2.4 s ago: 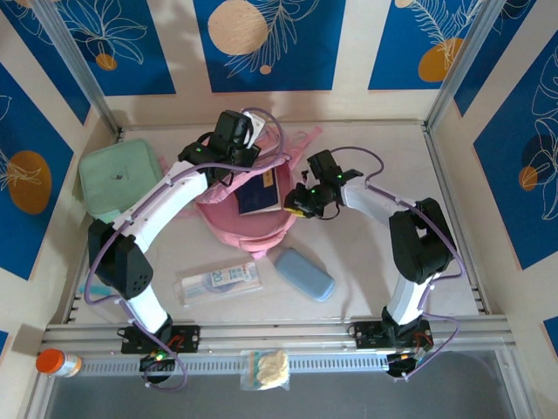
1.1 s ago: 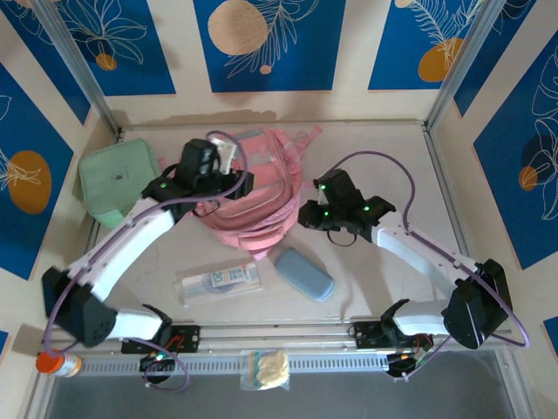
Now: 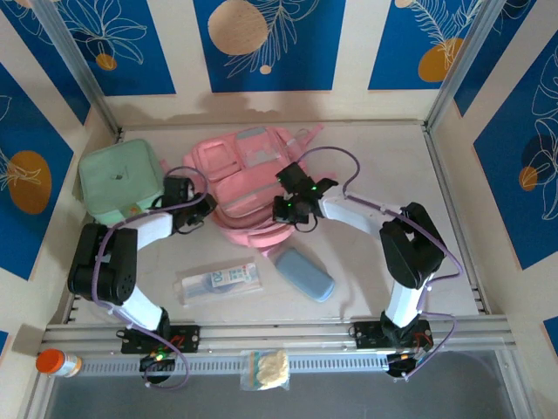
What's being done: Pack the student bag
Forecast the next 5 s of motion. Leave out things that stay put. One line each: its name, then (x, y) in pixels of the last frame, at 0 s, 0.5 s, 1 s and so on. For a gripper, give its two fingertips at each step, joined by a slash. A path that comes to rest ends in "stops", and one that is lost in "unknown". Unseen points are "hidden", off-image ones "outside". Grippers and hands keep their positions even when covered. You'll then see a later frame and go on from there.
pink backpack: (248, 185) (273, 177) (273, 177) (273, 176) (271, 172) stops
blue pencil case: (304, 274) (320, 276) stops
robot's left gripper: (210, 209)/(215, 204) (244, 210)/(256, 202) (228, 213)/(239, 203) (234, 203)/(235, 202) (235, 205)/(235, 204) (245, 205)/(246, 205) (246, 204)/(247, 204) (247, 203)/(247, 202) (246, 200)/(246, 200) stops
robot's right gripper: (279, 217)/(280, 218) (317, 199)/(318, 199) (307, 225)/(309, 225) (305, 229)/(306, 229) (301, 201)/(308, 203) (282, 225)/(295, 224) (260, 223)/(271, 221) (258, 219)/(268, 216) (258, 216)/(265, 213) (262, 213)/(262, 213) (277, 218)/(277, 218)

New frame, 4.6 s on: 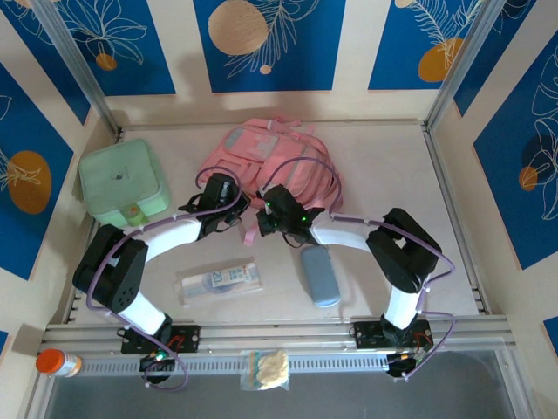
pink backpack: (270, 168) (269, 169) (267, 168) (268, 168) (269, 168) (269, 168) (271, 168) (274, 172) (272, 172) (266, 174) (258, 177)
robot's left gripper: (247, 200)/(247, 200) (241, 199)/(242, 198) (239, 197)/(239, 196) (242, 198)/(243, 198) (243, 195)/(243, 194) (243, 195)/(243, 194) (232, 189)/(232, 189) (224, 190)/(233, 179) (270, 222)/(276, 209) (272, 218)/(273, 218) (232, 208)/(232, 208)
robot's right gripper: (264, 215)/(264, 215) (284, 221)/(284, 221) (272, 227)/(275, 226) (254, 217)/(265, 215) (258, 209)/(266, 208) (266, 207)/(266, 207) (299, 221)/(299, 221) (285, 223)/(285, 223) (285, 228)/(285, 228) (287, 230)/(287, 230) (294, 221)/(294, 221)

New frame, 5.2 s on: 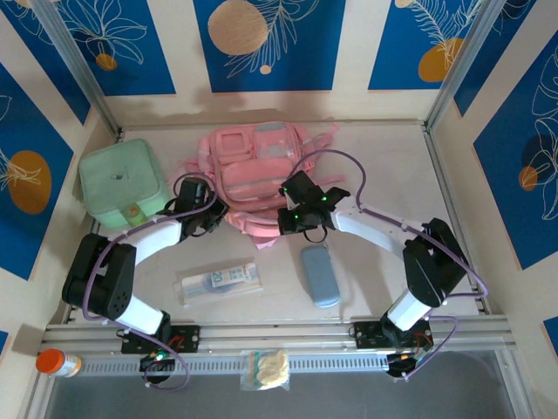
robot's left gripper: (226, 208)/(226, 208) (226, 208)/(226, 208) (226, 208)/(226, 208) (225, 207)/(225, 207) (217, 192)/(221, 188) (238, 219)/(247, 207) (251, 221)/(255, 211) (252, 218)/(253, 216) (252, 217)/(252, 217) stops
robot's right gripper: (285, 225)/(285, 225) (279, 225)/(281, 225) (269, 225)/(274, 224) (272, 221)/(272, 221) (275, 218)/(275, 218) (274, 218)/(274, 218) (273, 218)/(273, 218) (268, 221)/(272, 219) (265, 217)/(271, 216) (264, 217)/(269, 215) (272, 215)/(272, 215)

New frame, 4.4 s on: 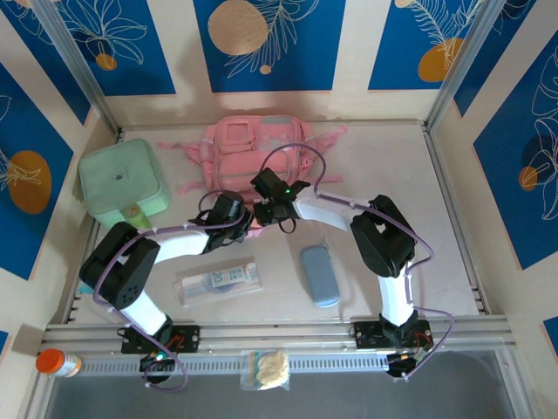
robot's left gripper: (251, 218)/(251, 218) (249, 219)/(249, 219) (239, 223)/(239, 222) (234, 222)/(237, 217) (213, 222)/(218, 216) (219, 220)/(223, 213) (219, 220)/(223, 213) (224, 222)/(229, 215) (228, 214)/(228, 214) (205, 211)/(210, 203) (238, 226)/(244, 214)
robot's right gripper: (264, 217)/(270, 215) (270, 215)/(270, 215) (279, 218)/(279, 218) (259, 211)/(269, 211) (248, 210)/(260, 212) (248, 212)/(259, 214) (254, 216)/(260, 217) (258, 213)/(258, 213) (276, 211)/(276, 211) (262, 213)/(262, 213) (262, 215)/(262, 215)

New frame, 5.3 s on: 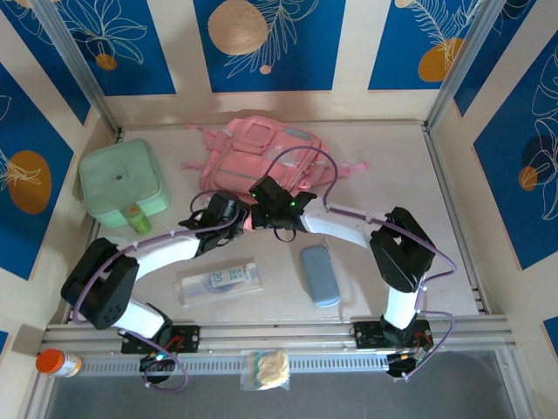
pink backpack: (264, 169) (264, 169) (259, 179) (255, 180) (254, 182) (254, 182) (256, 181) (270, 177) (283, 173) stops
robot's left gripper: (242, 220)/(247, 209) (242, 210)/(242, 210) (218, 208)/(218, 208) (208, 216)/(209, 214) (228, 204)/(234, 198) (263, 218)/(265, 217) (257, 232)/(259, 232) (254, 222)/(255, 221) (240, 190)/(248, 187) (290, 198)/(303, 199) (287, 201)/(300, 202)
robot's right gripper: (261, 216)/(261, 216) (267, 215)/(267, 215) (298, 212)/(298, 212) (299, 211)/(300, 211) (296, 189)/(308, 192) (297, 188)/(310, 195) (299, 189)/(300, 190) (304, 182)/(304, 182) (310, 185)/(310, 185) (311, 181)/(311, 181) (313, 181)/(315, 185)

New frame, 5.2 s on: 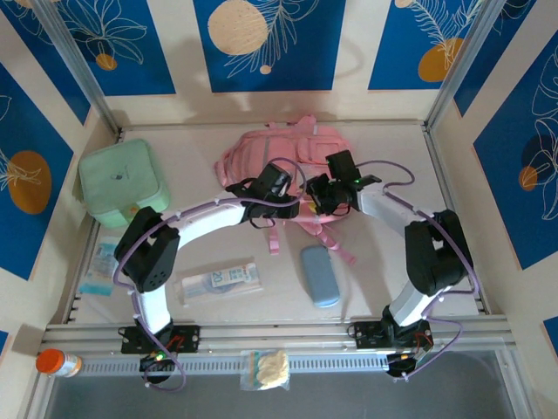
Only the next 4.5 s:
pink backpack: (286, 174) (286, 173) (287, 171) (289, 170) (289, 170) (289, 171) (287, 173) (281, 173) (271, 173) (266, 177)
robot's left gripper: (282, 206)/(294, 207) (277, 208)/(288, 208) (281, 208)/(292, 208) (296, 197)/(307, 198) (300, 199)/(308, 200) (300, 196)/(302, 197) (285, 202)/(286, 202) (271, 202)/(271, 202) (271, 205)/(271, 205) (276, 208)/(276, 208)
robot's right gripper: (305, 192)/(311, 203) (304, 195)/(310, 204) (311, 192)/(311, 192) (312, 190)/(312, 190) (312, 186)/(312, 186) (314, 185)/(314, 185) (313, 189)/(313, 189) (309, 183)/(309, 183) (304, 169)/(312, 176) (290, 189)/(300, 202)

